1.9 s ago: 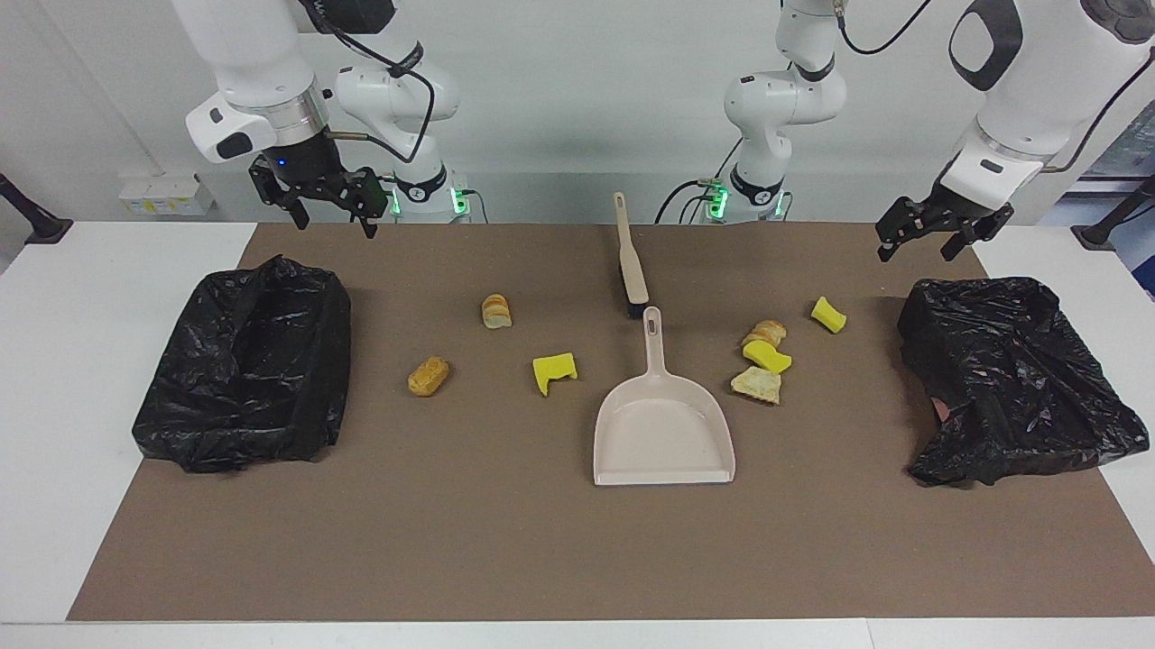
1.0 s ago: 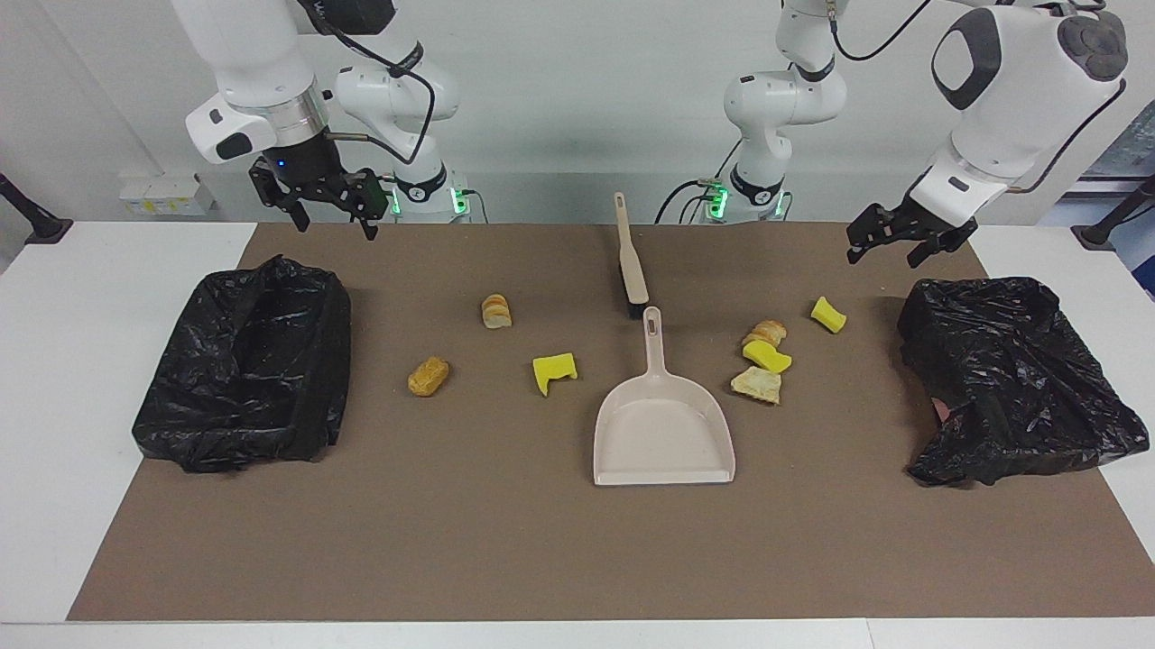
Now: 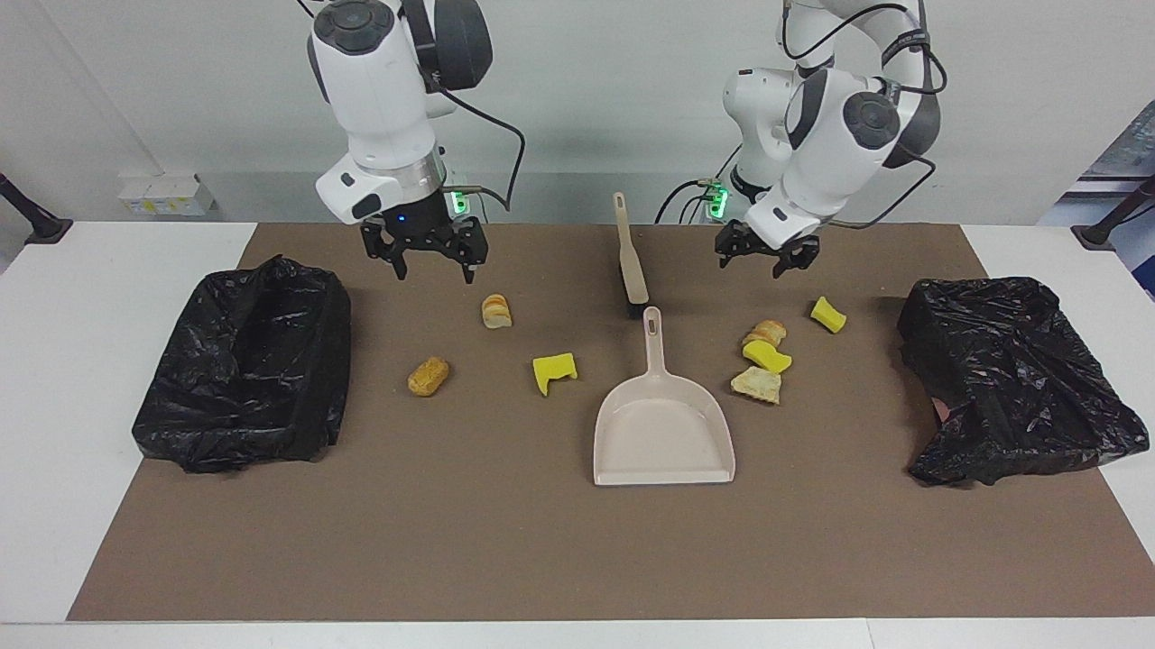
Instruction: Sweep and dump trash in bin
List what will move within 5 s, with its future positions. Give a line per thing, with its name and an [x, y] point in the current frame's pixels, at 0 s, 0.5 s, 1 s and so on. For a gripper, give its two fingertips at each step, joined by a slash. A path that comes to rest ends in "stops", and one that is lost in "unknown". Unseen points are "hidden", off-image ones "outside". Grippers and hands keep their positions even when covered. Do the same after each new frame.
beige dustpan: [662, 418] [662, 418] [662, 418] [662, 418] [655, 428] [658, 439] [661, 436] [643, 415] [633, 394] [638, 388] [641, 388]
beige hand brush: [630, 260] [630, 260] [630, 260] [630, 260] hidden hidden [729, 283] [795, 276] [820, 271] [811, 274] [778, 310]
small yellow sponge piece: [828, 314] [828, 314] [828, 314] [828, 314] [828, 314] [828, 314] [828, 314] [828, 314] [828, 314] [828, 314] [789, 351]
robot's left gripper: [681, 256]/[728, 263] [621, 249]/[665, 253] [601, 234]/[641, 235] [608, 234]/[630, 234] [620, 240]/[631, 240] [641, 246]/[651, 244] [699, 253]/[709, 248] [764, 264]/[771, 255] [781, 258]/[787, 249] [759, 276]/[767, 269] [734, 301]/[743, 296]
robot's right gripper: [464, 302]/[523, 304] [562, 325]/[616, 327] [617, 340]/[667, 338] [633, 349]/[675, 347] [642, 355]/[659, 354] [615, 371]/[632, 368] [595, 378]/[609, 368] [563, 391]/[568, 377] stops

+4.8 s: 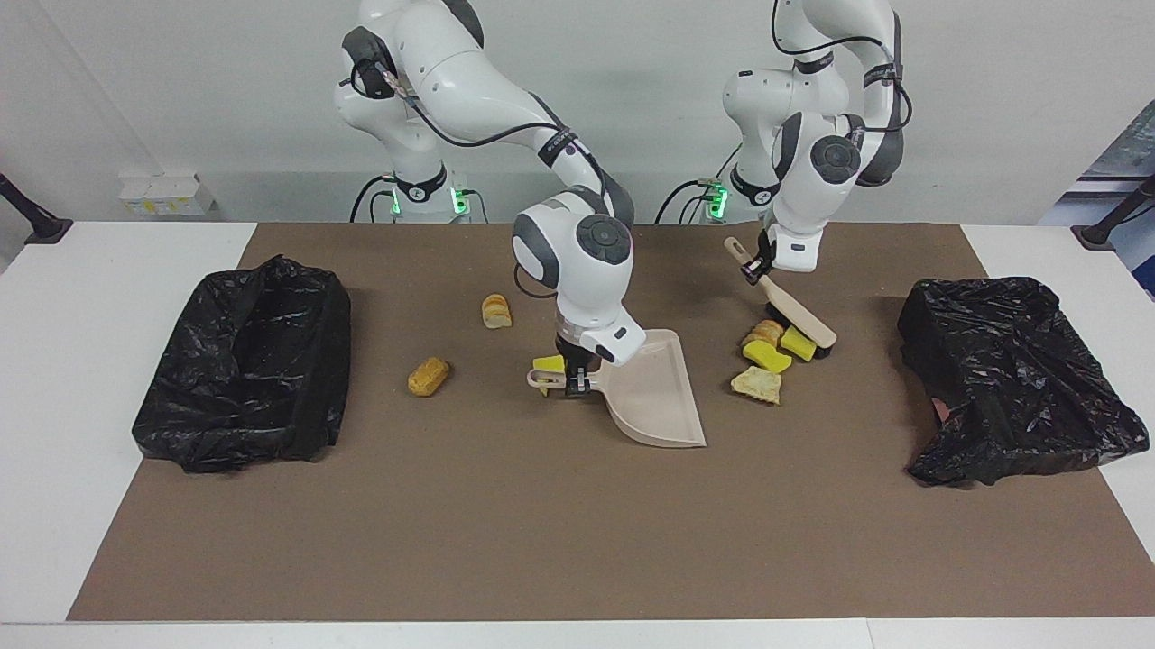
beige dustpan: [641, 388] [641, 388] [641, 388] [641, 388] [642, 389] [643, 389] [643, 389] [643, 389] [597, 391] [511, 366] [402, 338]
beige hand brush: [785, 303] [765, 324] [699, 344] [678, 342] [751, 360] [792, 373] [701, 358] [693, 354] [742, 329] [700, 303] [667, 283]
small brown croissant: [763, 335] [735, 348] [667, 357] [639, 375] [632, 380] [633, 380] [633, 380] [630, 380] [593, 381] [510, 357] [400, 329]
curved yellow sponge piece: [767, 355] [751, 377] [713, 426] [713, 431] [720, 427] [724, 424] [651, 415] [658, 418] [615, 420] [528, 394] [412, 364]
pale bread wedge: [756, 384] [749, 402] [747, 432] [747, 433] [746, 433] [745, 433] [668, 417] [656, 406] [614, 406] [530, 382] [418, 353]
small yellow sponge piece: [798, 343] [773, 368] [691, 393] [658, 401] [649, 404] [650, 404] [634, 404] [630, 404] [587, 406] [500, 381] [383, 358]
robot's left gripper: [743, 292]/[752, 286] [714, 313]/[724, 310] [662, 314]/[673, 314] [669, 305]/[681, 305] [752, 323]/[765, 323] [759, 352]/[771, 353] [695, 317]/[707, 319] [718, 318]/[730, 320] [722, 290]/[735, 290] [670, 260]/[681, 259] [647, 253]/[658, 252]
robot's right gripper: [571, 393]/[570, 378] [571, 392]/[570, 378] [572, 392]/[570, 378] [572, 392]/[571, 377] [573, 391]/[572, 376] [574, 390]/[573, 376] [574, 390]/[573, 376] [571, 392]/[570, 378] [522, 384]/[524, 369] [417, 350]/[420, 335] [304, 329]/[310, 314]

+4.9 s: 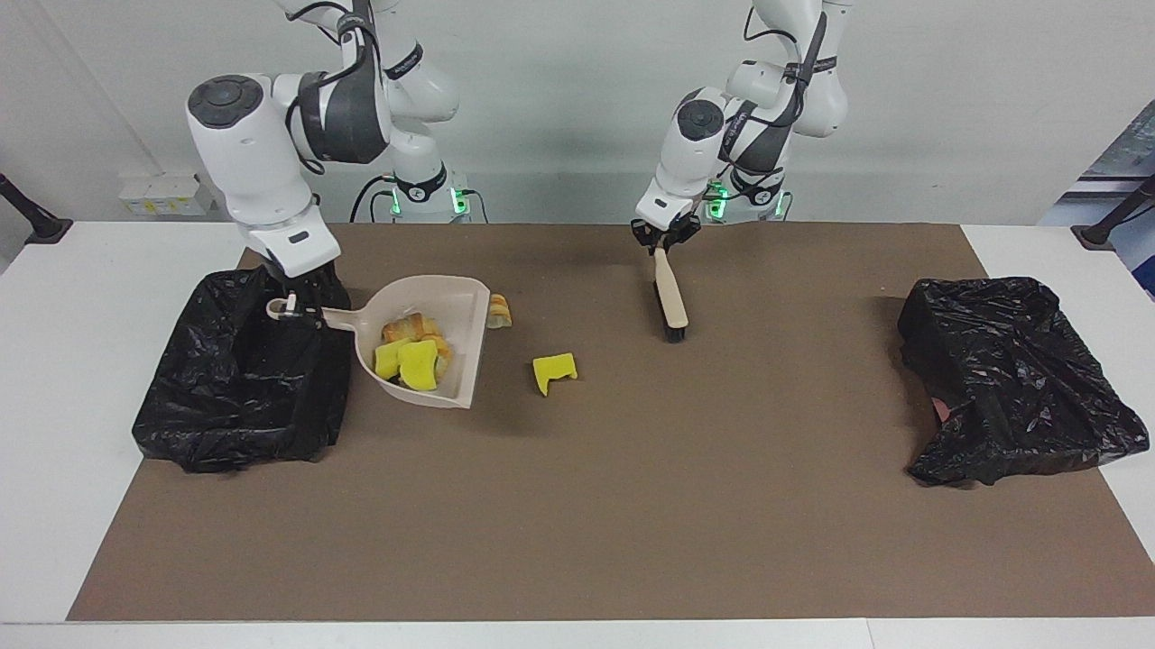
beige dustpan: [408, 339] [378, 336] [283, 320] [201, 305] [199, 289] [225, 283] [303, 309] [382, 343] [518, 405] [613, 439] [652, 445]
small brown croissant: [406, 330] [376, 326] [284, 310] [205, 294] [252, 301] hidden hidden [291, 306] stops
curved yellow sponge piece: [419, 364] [386, 362] [298, 352] [227, 344] [263, 359] [292, 370] stops
pale bread wedge: [424, 353] [393, 351] [299, 339] [218, 329] [252, 338] hidden [278, 344] stops
small yellow sponge piece: [390, 359] [358, 356] [265, 340] [186, 323] [230, 325] hidden [258, 339] stops
robot's left gripper: [650, 253]/[661, 253] [648, 260]/[683, 257] [709, 273]/[753, 270] [781, 285]/[832, 283] [817, 272]/[873, 271] [823, 271]/[880, 271] [856, 273]/[910, 270] [886, 269]/[942, 267] [888, 260]/[945, 259] [884, 261]/[942, 262] [871, 261]/[932, 266]
robot's right gripper: [324, 332]/[330, 317] [209, 315]/[217, 300] [129, 292]/[137, 277] [119, 269]/[128, 254] [127, 246]/[135, 231] [101, 214]/[113, 200] [231, 246]/[248, 236] [378, 290]/[398, 285] [512, 336]/[531, 334] [621, 364]/[639, 364] [648, 371]/[665, 370]

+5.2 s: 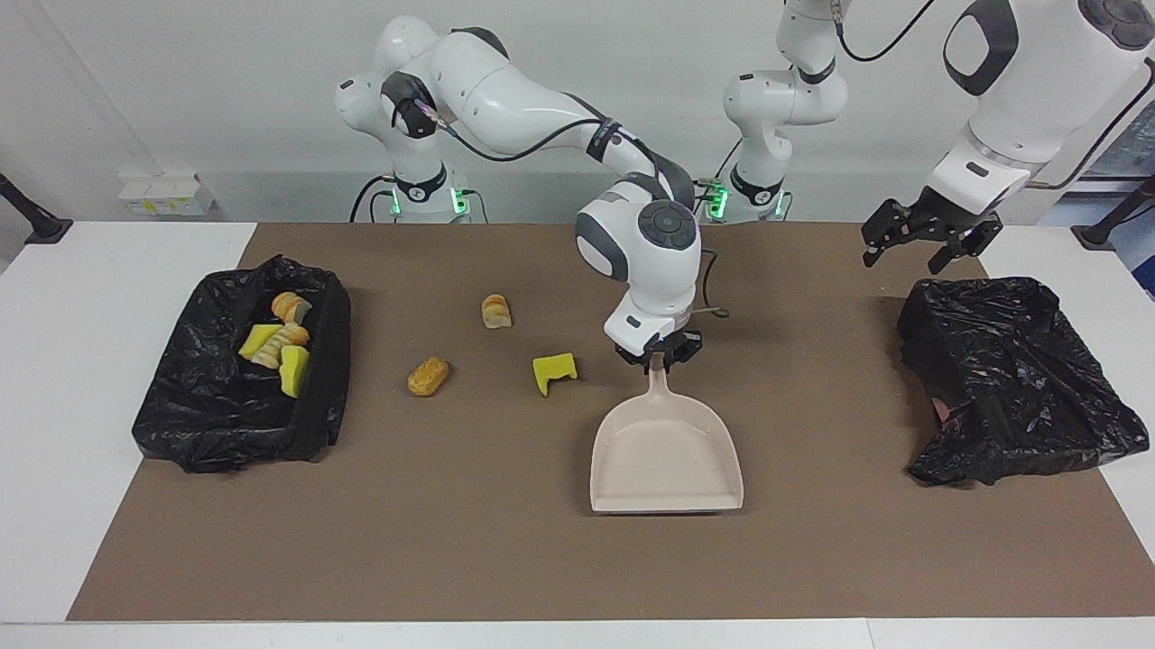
beige dustpan: [666, 447] [677, 444] [682, 440] [682, 440] [682, 440] [682, 440] [682, 440] [674, 442] [688, 450] [709, 464] [695, 426]
beige hand brush: hidden hidden [662, 279] [662, 279] [662, 279] [662, 279] [662, 279] [642, 259] [598, 251] [535, 254] [490, 262]
robot's left gripper: [871, 261]/[933, 267] [865, 263]/[926, 270] [861, 269]/[923, 276] [810, 298]/[871, 307] [741, 343]/[798, 354] [679, 364]/[731, 372] [653, 361]/[703, 366] [662, 368]/[682, 370] [696, 378]/[713, 380] [745, 378]/[762, 387] [760, 367]/[770, 382]
robot's right gripper: [652, 374]/[669, 373] [657, 369]/[679, 367] [647, 327]/[692, 323] [637, 241]/[678, 236] [635, 234]/[670, 227] [632, 238]/[664, 231] [643, 232]/[659, 230] [630, 218]/[642, 217] [560, 208]/[572, 211] [523, 219]/[534, 225] [524, 220]/[533, 226]

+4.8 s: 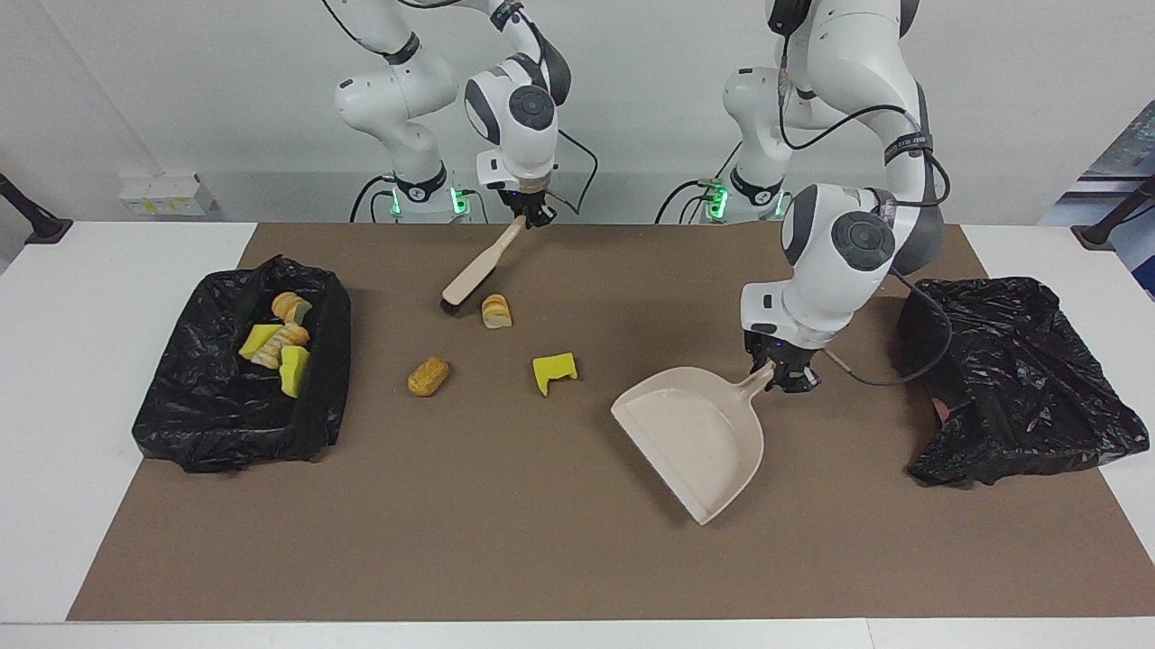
beige dustpan: [697, 434] [693, 409] [663, 368] [651, 361] [648, 360] [632, 369] [622, 371] [612, 362] [607, 358] [605, 364] [629, 381]
beige hand brush: [487, 260] [494, 267] [507, 302] [545, 315] [577, 308] [509, 325] [425, 342] [430, 349] [494, 333] [536, 312] [542, 290]
baguette slice: [496, 310] [496, 310] [521, 338] [561, 333] [583, 333] [578, 336] [570, 335] [562, 329] [568, 323] [592, 331] [629, 350]
notched yellow sponge piece: [554, 371] [554, 371] [554, 371] [583, 366] [630, 360] [636, 366] [626, 367] [617, 355] [611, 349] [610, 361] [636, 382]
golden brown bread roll: [428, 375] [428, 375] [428, 375] [428, 375] [428, 375] [428, 375] [432, 374] [449, 371] [517, 351] [566, 343] [598, 356]
robot's left gripper: [757, 372]/[770, 386] [752, 354]/[759, 368] [719, 330]/[723, 344] [707, 327]/[712, 341] [703, 333]/[708, 346] [691, 338]/[697, 351] [682, 339]/[689, 352] [666, 323]/[674, 335] [663, 315]/[670, 328] [659, 326]/[666, 339] [682, 342]/[689, 355]
robot's right gripper: [520, 219]/[530, 226] [531, 236]/[541, 241] [537, 272]/[548, 276] [560, 263]/[572, 263] [571, 245]/[584, 244] [511, 267]/[524, 267] [418, 278]/[431, 283] [409, 291]/[423, 292] [483, 276]/[496, 274] [533, 252]/[546, 249] [520, 232]/[534, 231]

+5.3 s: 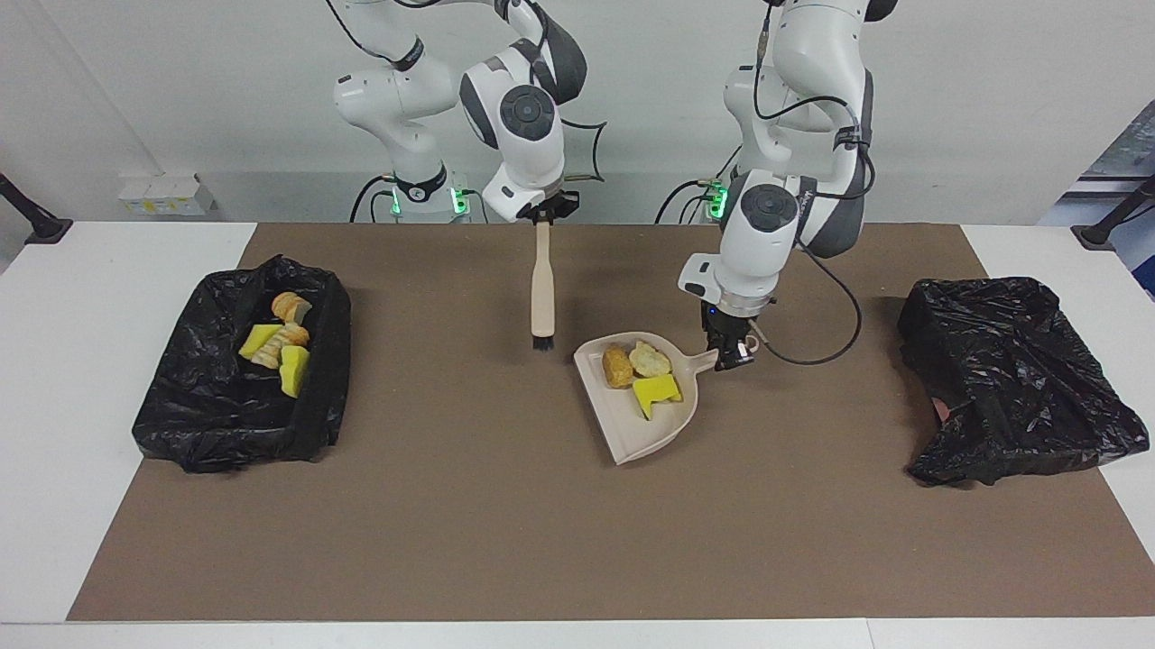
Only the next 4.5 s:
beige dustpan: [648, 391] [721, 387] [781, 369] [844, 355] [955, 332] [1054, 324] [1089, 325] [1110, 323] [1118, 321] [1125, 318]
beige hand brush: [543, 278] [591, 266] [616, 268] [621, 269] stops
baguette slice: [650, 361] [723, 353] [783, 337] [846, 323] [951, 300] [1043, 289] [1037, 304] [1005, 326] stops
notched yellow sponge piece: [657, 393] [728, 390] [788, 376] [852, 360] [962, 336] [1063, 325] [1083, 333] [1096, 340] [1081, 357] [1050, 376]
golden brown bread roll: [617, 366] [688, 355] [746, 336] [808, 322] [913, 302] [999, 301] [990, 321] [955, 332] stops
robot's left gripper: [712, 355]/[720, 369] [796, 358]/[804, 373] [885, 338]/[893, 354] [974, 322]/[984, 338] [1061, 286]/[1073, 301] outside outside outside outside outside
robot's right gripper: [536, 222]/[550, 222] [587, 209]/[599, 209] [609, 220]/[621, 219] [608, 220]/[622, 219] [595, 224]/[637, 222] [537, 222]/[585, 220] [413, 205]/[471, 207] [365, 197]/[429, 205] [347, 204]/[411, 213] [335, 205]/[399, 216]

